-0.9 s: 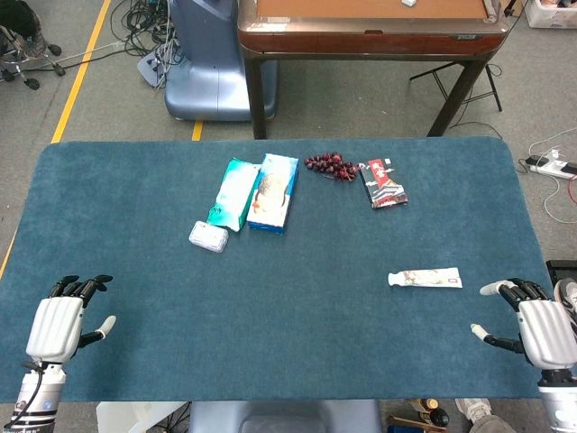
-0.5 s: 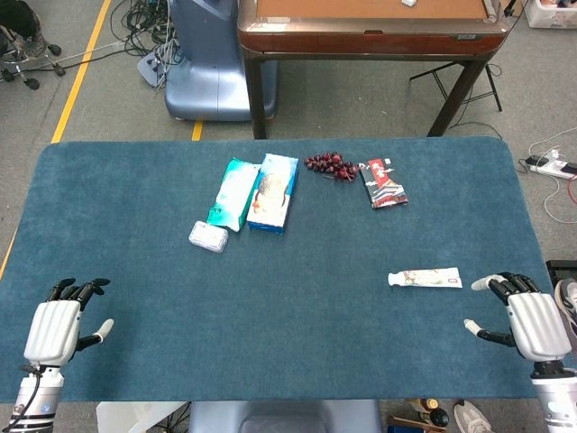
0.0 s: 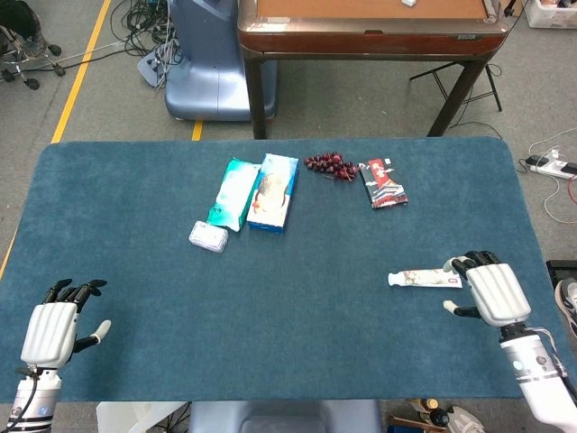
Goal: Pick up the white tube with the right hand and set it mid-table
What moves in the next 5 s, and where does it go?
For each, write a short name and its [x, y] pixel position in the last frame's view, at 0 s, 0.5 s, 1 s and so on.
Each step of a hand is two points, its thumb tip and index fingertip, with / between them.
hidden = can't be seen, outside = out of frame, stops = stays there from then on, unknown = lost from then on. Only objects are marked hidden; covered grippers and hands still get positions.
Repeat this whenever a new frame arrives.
white tube: [426, 278] [426, 278] [426, 278] [426, 278] [426, 277] [408, 275] [369, 265] [320, 275] [290, 283] [276, 283] [272, 285]
left robot hand: [109, 321]/[106, 282] [109, 324]/[106, 285] [107, 327]/[105, 288] [108, 327]/[105, 289] [109, 328]/[106, 289] [115, 324]/[118, 285] [136, 307]/[150, 269] [171, 315]/[203, 279] [196, 324]/[236, 289] [206, 327]/[246, 293] [207, 330]/[247, 296]
right robot hand: [444, 303]/[444, 269] [426, 297]/[423, 266] [414, 290]/[410, 262] [416, 288]/[414, 267] [417, 284]/[415, 268] [399, 281]/[398, 265] [363, 272]/[357, 254] [320, 283]/[307, 268] [292, 291]/[276, 277] [280, 290]/[263, 277] [274, 293]/[258, 279]

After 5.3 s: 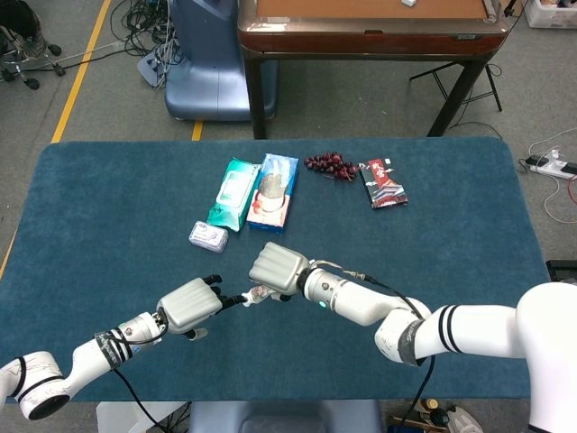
white tube: [270, 287] [270, 288] [272, 286] [272, 284] [270, 282] [269, 283] [267, 284] [289, 279] [310, 284] [311, 290] [308, 296]
left robot hand: [206, 331]/[246, 298] [205, 332]/[246, 299] [208, 333]/[248, 298] [208, 332]/[248, 298] [206, 333]/[246, 301] [208, 333]/[243, 303] [211, 333]/[244, 306] [201, 329]/[239, 296] [188, 323]/[226, 287] [176, 318]/[209, 277] [164, 312]/[191, 266]
right robot hand: [271, 295]/[256, 281] [270, 297]/[254, 282] [270, 296]/[254, 280] [270, 293]/[255, 277] [269, 291]/[254, 275] [267, 292]/[253, 276] [262, 296]/[250, 279] [283, 290]/[273, 273] [304, 293]/[296, 277] [325, 291]/[308, 259] [348, 288]/[317, 235]

